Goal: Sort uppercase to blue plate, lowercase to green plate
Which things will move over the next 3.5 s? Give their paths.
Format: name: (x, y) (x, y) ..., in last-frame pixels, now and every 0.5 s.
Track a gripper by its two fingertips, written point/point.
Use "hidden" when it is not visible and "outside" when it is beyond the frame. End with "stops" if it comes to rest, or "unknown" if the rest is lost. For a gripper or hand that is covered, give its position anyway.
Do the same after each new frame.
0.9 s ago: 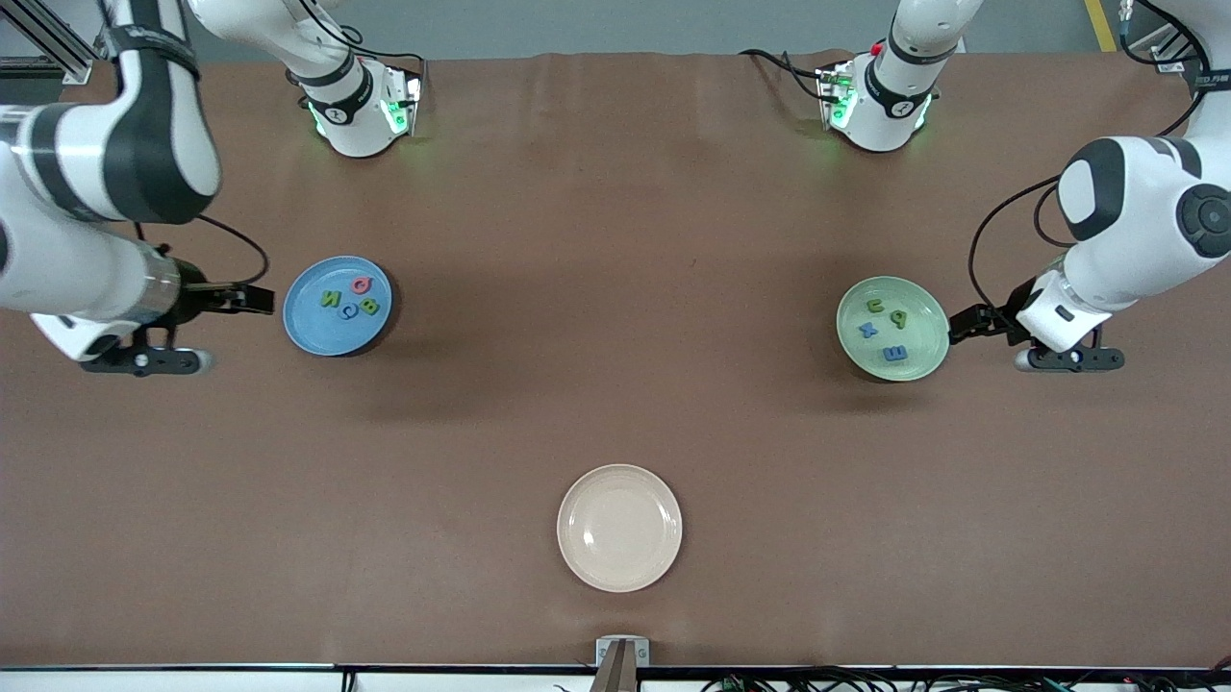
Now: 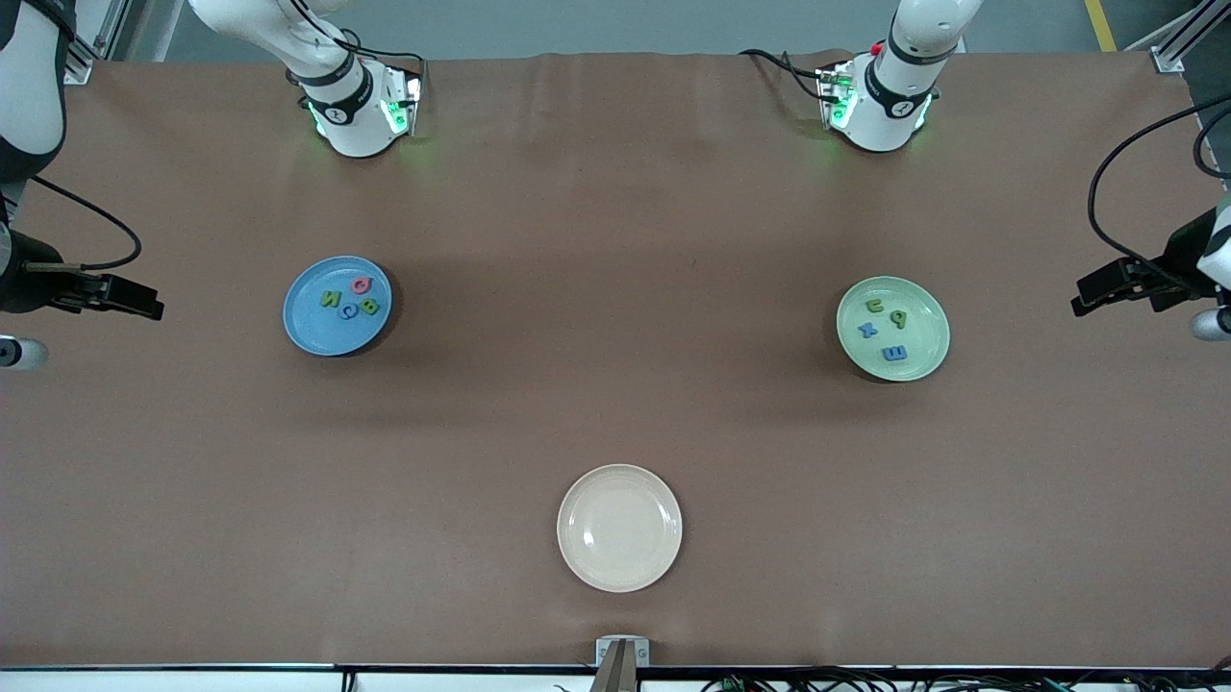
robot's left gripper: (1080, 310)/(1153, 305) (1135, 284)/(1218, 277) (1124, 283)/(1208, 278) (1124, 284)/(1209, 277) (1117, 274)/(1204, 267) (1118, 273)/(1204, 267) (1111, 265)/(1194, 261) (1119, 239)/(1204, 236)
robot's right gripper: (84, 307)/(159, 313) (57, 291)/(135, 297) (39, 264)/(119, 271) (43, 254)/(119, 261) (55, 239)/(130, 242) (68, 229)/(144, 230) stops

